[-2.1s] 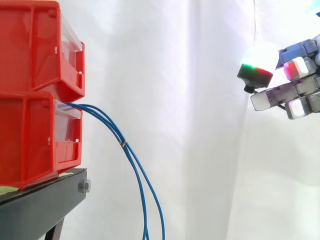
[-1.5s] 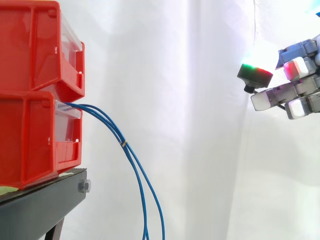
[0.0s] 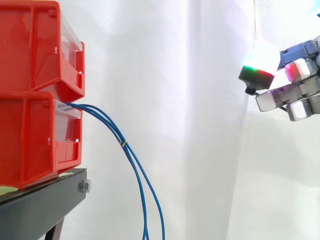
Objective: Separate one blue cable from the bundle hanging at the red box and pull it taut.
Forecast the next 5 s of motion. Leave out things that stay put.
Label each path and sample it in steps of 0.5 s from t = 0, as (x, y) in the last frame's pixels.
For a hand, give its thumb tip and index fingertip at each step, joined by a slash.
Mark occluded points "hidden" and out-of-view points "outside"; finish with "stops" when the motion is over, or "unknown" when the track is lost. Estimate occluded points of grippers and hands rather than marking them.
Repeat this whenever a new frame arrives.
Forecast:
five-fingered robot hand: (305, 4)/(258, 48) (264, 42)/(222, 87) (224, 80)/(186, 126) (202, 107)/(161, 156) (186, 131)/(139, 183) (174, 120)/(121, 175) (167, 111)/(111, 166) (163, 103)/(106, 158) (157, 108)/(101, 160) (153, 109)/(98, 155) (151, 111)/(104, 148)

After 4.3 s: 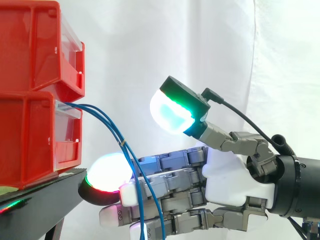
blue cable bundle: (130, 152) (133, 151) (139, 150) (155, 143) (163, 137) (176, 128) (178, 125) (180, 131) (183, 130) stops
five-fingered robot hand: (154, 111)/(98, 160) (151, 105)/(98, 148) (151, 120)/(114, 149) (151, 125)/(128, 134) (161, 113)/(140, 129) (164, 107)/(149, 115) (166, 102)/(151, 109) (173, 99)/(154, 118) (164, 101)/(157, 116) (162, 101)/(157, 116) (159, 101)/(157, 117)

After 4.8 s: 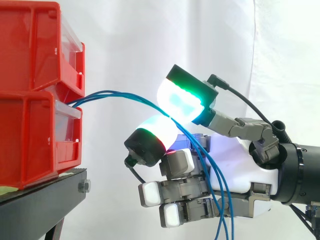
five-fingered robot hand: (160, 100)/(157, 116) (158, 102)/(158, 117) (157, 103)/(160, 119) (158, 102)/(158, 119) (163, 99)/(153, 119) (163, 105)/(152, 119) (165, 106)/(156, 119) (173, 106)/(162, 121) (170, 102)/(160, 120) (169, 103)/(159, 120) (172, 102)/(161, 120)

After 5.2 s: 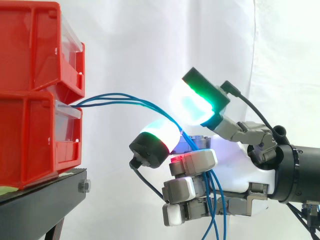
blue cable bundle: (183, 133) (183, 133) (183, 133) (184, 132) (185, 132) (188, 131) (187, 131) (186, 131) (187, 130) stops
five-fingered robot hand: (173, 102)/(162, 121) (170, 104)/(162, 120) (168, 106)/(162, 120) (167, 105)/(162, 119) (167, 104)/(162, 118) (176, 111)/(165, 117) (171, 109)/(165, 118) (166, 104)/(164, 119) (169, 102)/(164, 117) (174, 98)/(164, 113) (170, 101)/(162, 114)

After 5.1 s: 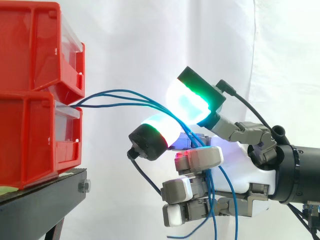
blue cable bundle: (187, 130) (187, 132) (187, 131) (186, 130) (184, 132) (182, 133) (184, 133) (183, 134) (183, 134) (185, 134) (182, 133)
five-fingered robot hand: (169, 101)/(161, 114) (175, 109)/(161, 115) (173, 104)/(161, 114) (170, 98)/(160, 114) (170, 95)/(157, 116) (170, 111)/(156, 116) (169, 106)/(158, 115) (167, 108)/(159, 117) (169, 109)/(158, 116) (170, 106)/(159, 116) (168, 107)/(157, 115)

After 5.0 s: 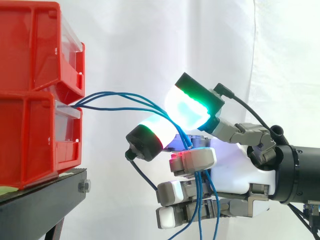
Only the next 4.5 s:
blue cable bundle: (182, 133) (177, 134) (175, 137) (176, 140) (177, 139) (178, 139) (177, 142) (179, 143) (182, 139) (187, 133)
five-fingered robot hand: (168, 107)/(157, 115) (161, 109)/(150, 118) (156, 112)/(145, 120) (165, 124)/(150, 119) (163, 118)/(151, 120) (161, 113)/(153, 121) (169, 123)/(155, 127) (165, 120)/(159, 132) (166, 112)/(162, 128) (169, 102)/(162, 118)

